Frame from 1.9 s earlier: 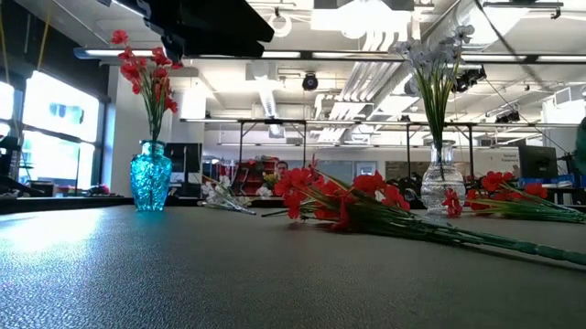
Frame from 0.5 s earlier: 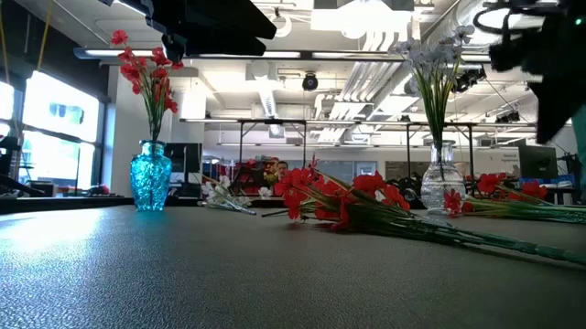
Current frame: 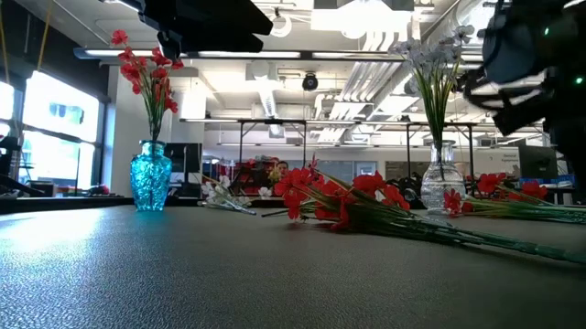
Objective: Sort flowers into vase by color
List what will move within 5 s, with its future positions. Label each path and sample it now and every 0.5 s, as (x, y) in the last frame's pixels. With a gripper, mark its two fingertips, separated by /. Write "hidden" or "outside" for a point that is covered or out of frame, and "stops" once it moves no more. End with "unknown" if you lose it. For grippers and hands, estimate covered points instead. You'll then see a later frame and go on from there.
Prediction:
left gripper: (273, 27)/(263, 45) (272, 24)/(262, 44) (272, 24)/(262, 44) (272, 24)/(262, 44) (272, 24)/(262, 44) (263, 42)/(254, 58) (265, 54)/(255, 67) (266, 56)/(256, 68) (272, 71)/(263, 81) (278, 90)/(272, 98) (283, 105)/(278, 112)
right gripper: (584, 199)/(584, 196) (571, 207)/(584, 205) (571, 218)/(582, 216) (571, 214)/(578, 213) (583, 191)/(584, 189) (576, 202)/(584, 199) (578, 223)/(584, 218) (570, 213)/(584, 209) (572, 215)/(584, 212) (577, 222)/(584, 219) (580, 227)/(584, 225)

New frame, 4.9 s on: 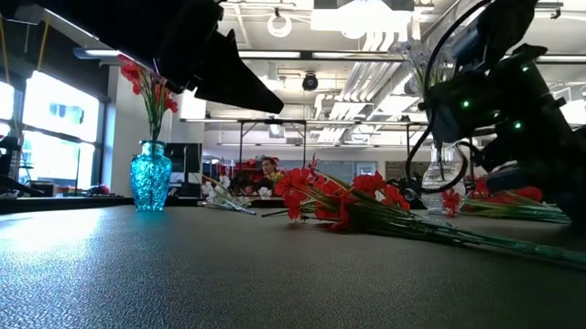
white tulip: (537, 203) (532, 204) (528, 206) (526, 207) (520, 198) (510, 186) (522, 208) (536, 216) (538, 218) (528, 190) (492, 63)
red flower bunch with grassy leaves: (518, 202) (530, 203) (541, 203) (546, 204) (544, 204) (540, 204) stops
left gripper: (283, 105)/(278, 111) (284, 105)/(279, 112) (284, 106)/(279, 112) (284, 106)/(279, 113) (284, 106)/(279, 113) (280, 106)/(275, 113) (261, 104)/(255, 111) (256, 103)/(251, 110) (254, 102)/(244, 110) (253, 101)/(238, 110) (253, 99)/(240, 108)
right gripper: (580, 227)/(584, 225) outside outside outside outside outside outside (584, 174)/(584, 174) (541, 204)/(548, 204) (488, 200)/(499, 200) outside

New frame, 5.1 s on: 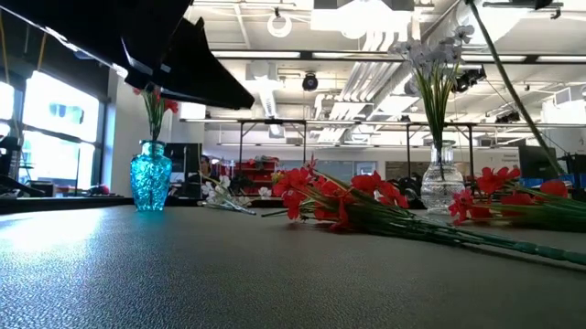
white tulip: (485, 38) (480, 18) (467, 25) (455, 32) (438, 39) (415, 46) (392, 52) (381, 56) (386, 57) (428, 17) (447, 12)
red flower bunch with long thick stem: (403, 218) (403, 218) (403, 218) (403, 218) (401, 218) (398, 218) (394, 218) (386, 218) (386, 218) (413, 221) (419, 221)
left gripper: (254, 99)/(240, 108) (389, 0)/(380, 2) (403, 0)/(396, 1) (417, 0)/(412, 0) (422, 10)/(418, 11) (413, 35)/(408, 37) (403, 60)/(399, 64) (399, 70)/(396, 76) (404, 70)/(399, 78) (353, 24)/(334, 33) (334, 17)/(312, 26)

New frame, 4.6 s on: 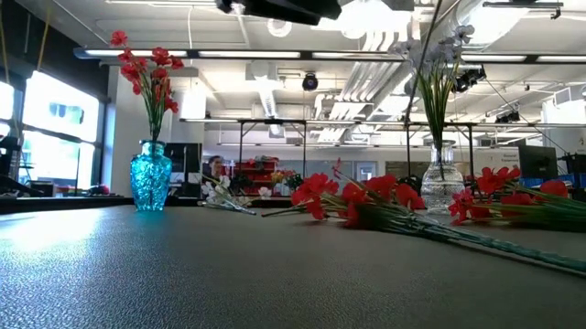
white tulip: (438, 7) (449, 14) (460, 20) (458, 47) (455, 69) (452, 90) (449, 103) stops
left gripper: (341, 12)/(318, 22) (332, 19)/(310, 27) (323, 26)/(302, 33) (320, 28)/(299, 35) (320, 28)/(299, 35) (320, 29)/(299, 35) (311, 27)/(290, 33) (291, 59)/(271, 62) (306, 144)/(287, 144) (311, 190)/(288, 189) (308, 205)/(298, 207)
right gripper: outside outside (464, 3)/(470, 5) (459, 20)/(466, 23) (456, 37)/(459, 27) (455, 24)/(459, 15) outside outside (548, 18)/(556, 26) (513, 32)/(521, 38) (505, 35)/(513, 42)

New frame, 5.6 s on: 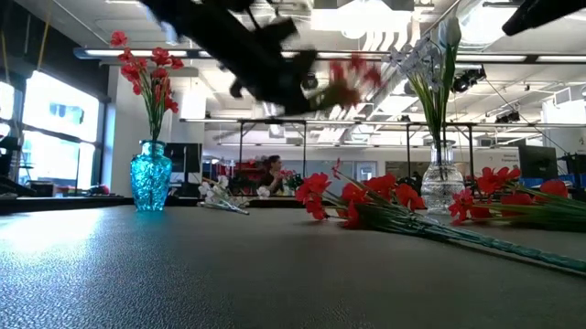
small red flower bunch: (322, 95) (215, 33) (178, 42) (181, 62) (185, 77) (187, 89) (182, 110) (166, 115) stops
left gripper: (309, 106)/(302, 111) (221, 25)/(217, 33) (183, 37)/(180, 45) (183, 63)/(181, 71) (187, 77)/(184, 86) (191, 88)/(188, 96) (194, 80)/(182, 84) (200, 24)/(186, 26) (234, 30)/(224, 33) (233, 39)/(226, 48) outside
right gripper: (502, 28)/(509, 36) (499, 8)/(505, 15) (500, 4)/(505, 11) (500, 5)/(505, 12) (500, 5)/(505, 12) (500, 5)/(505, 12) (500, 5)/(505, 12) (500, 5)/(505, 13) (504, 9)/(510, 17) stops

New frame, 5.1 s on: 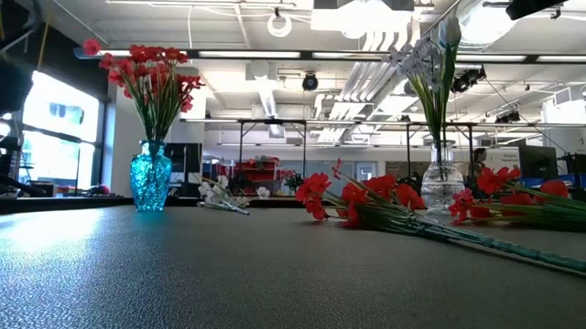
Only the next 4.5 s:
white tulip: hidden hidden hidden hidden (32, 198) (140, 46) (300, 12) (376, 14) (413, 13) (444, 11)
right gripper: (506, 11)/(513, 20) (506, 11)/(513, 20) (507, 11)/(513, 20) (507, 12)/(513, 21) (532, 24)/(540, 33) outside (568, 18)/(575, 24) outside outside outside

